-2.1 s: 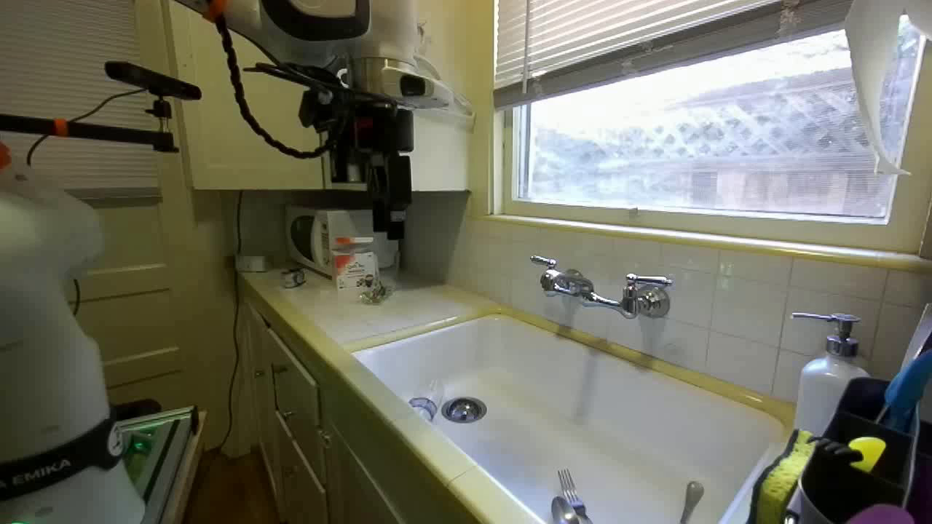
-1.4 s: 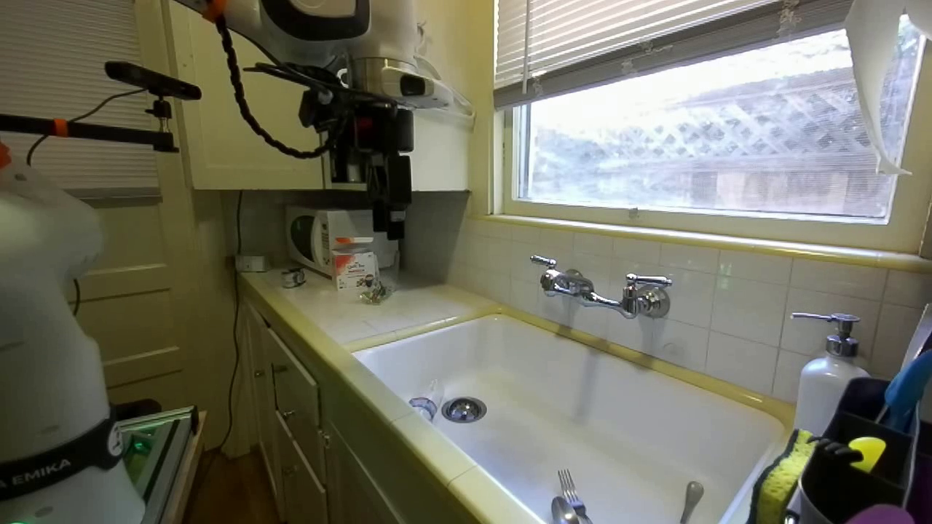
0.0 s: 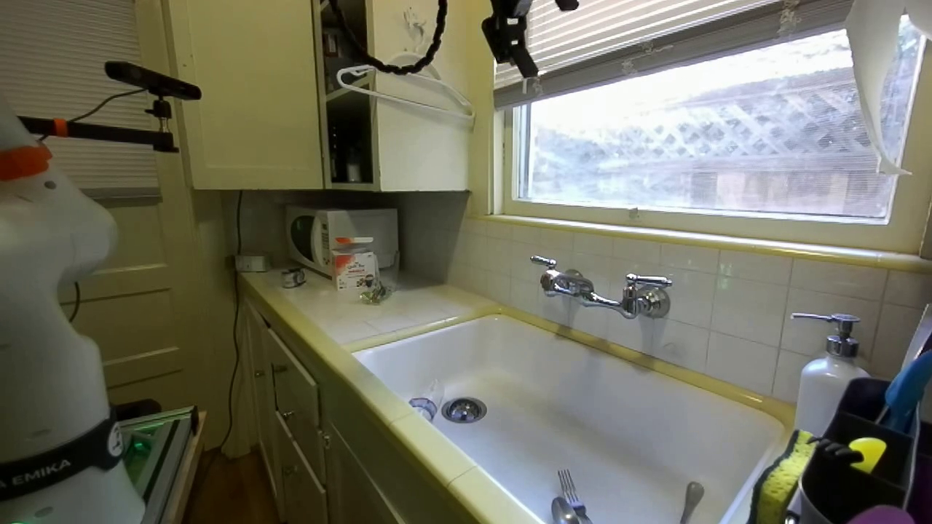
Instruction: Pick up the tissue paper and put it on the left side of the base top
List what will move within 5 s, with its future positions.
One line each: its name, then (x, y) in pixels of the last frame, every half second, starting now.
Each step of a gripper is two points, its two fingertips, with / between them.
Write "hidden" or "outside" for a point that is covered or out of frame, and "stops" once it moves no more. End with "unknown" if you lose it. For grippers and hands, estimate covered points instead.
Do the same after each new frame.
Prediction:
gripper: (572, 4)/(536, 71) outside outside outside outside outside outside outside outside outside outside

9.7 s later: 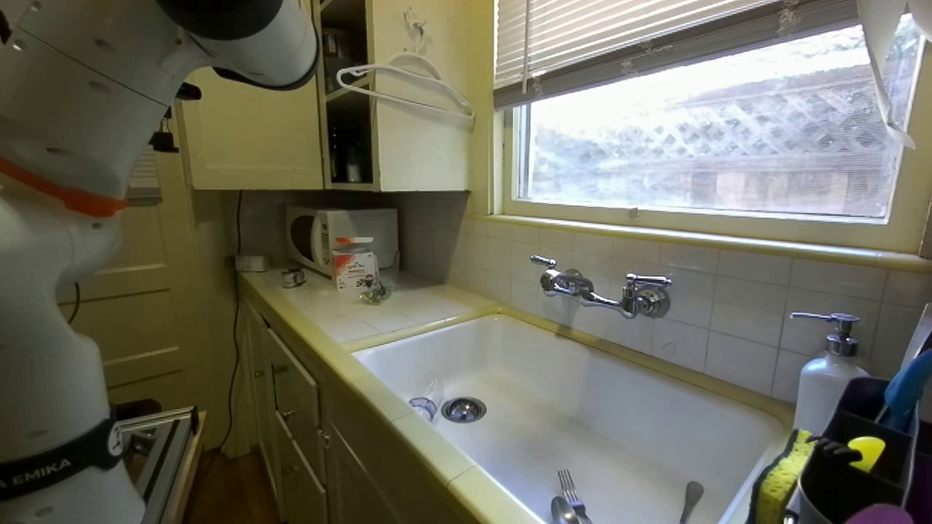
gripper: outside outside outside/(615, 20) (619, 7)/(572, 46) outside/(600, 33) outside/(595, 38) (671, 4)/(620, 30) (673, 12)/(613, 24) outside/(651, 9) outside outside

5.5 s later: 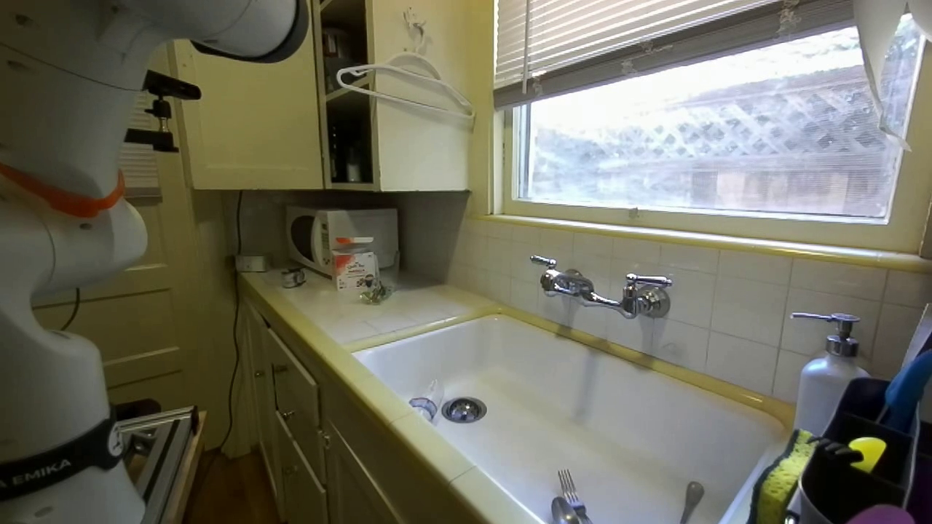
white tissue paper sheet: (885, 42) (885, 42) (885, 42) (885, 42) (885, 42) (880, 44) (868, 51) (856, 57) (839, 61) stops

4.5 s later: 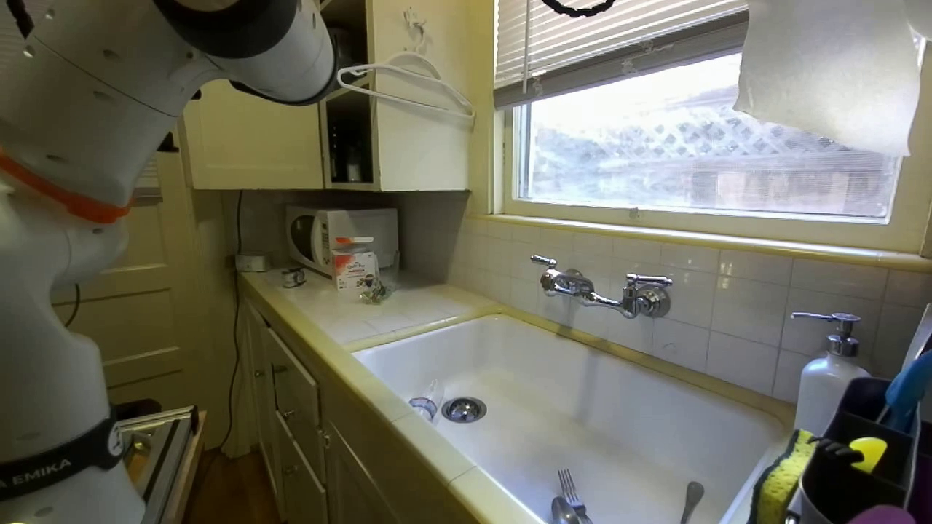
white tissue paper sheet: (830, 64) (834, 60) (838, 55) (844, 51) (873, 47) (883, 47) (870, 49) (860, 46) (855, 37) (818, 39) (770, 67)
gripper: outside outside outside (791, 17)/(791, 18) (827, 35)/(825, 36) (852, 17)/(850, 18) (829, 21)/(827, 22) (837, 13)/(835, 14) (825, 41)/(824, 42) (784, 70)/(783, 71) (712, 86)/(712, 87)

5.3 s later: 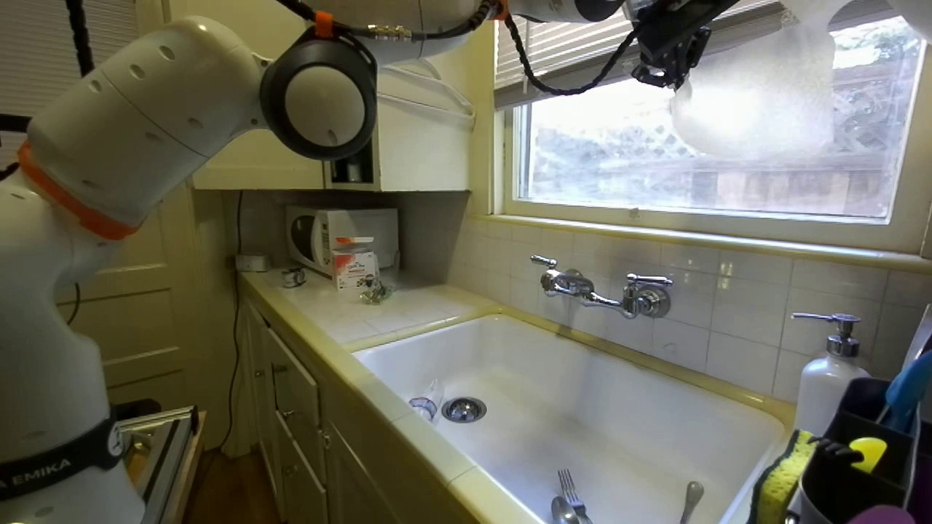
white tissue paper sheet: (754, 93) (717, 116) (680, 138) (656, 155) (684, 152) (601, 155) (588, 164) (490, 196) (451, 225) (451, 245) (454, 252)
gripper: (684, 95)/(683, 95) (645, 116)/(645, 116) (620, 129)/(619, 129) (662, 78)/(662, 78) (661, 89)/(660, 90) (589, 99)/(589, 99) (574, 111)/(573, 111) (479, 150)/(479, 150) (447, 190)/(447, 190) (448, 199)/(447, 199) (453, 217)/(453, 217)

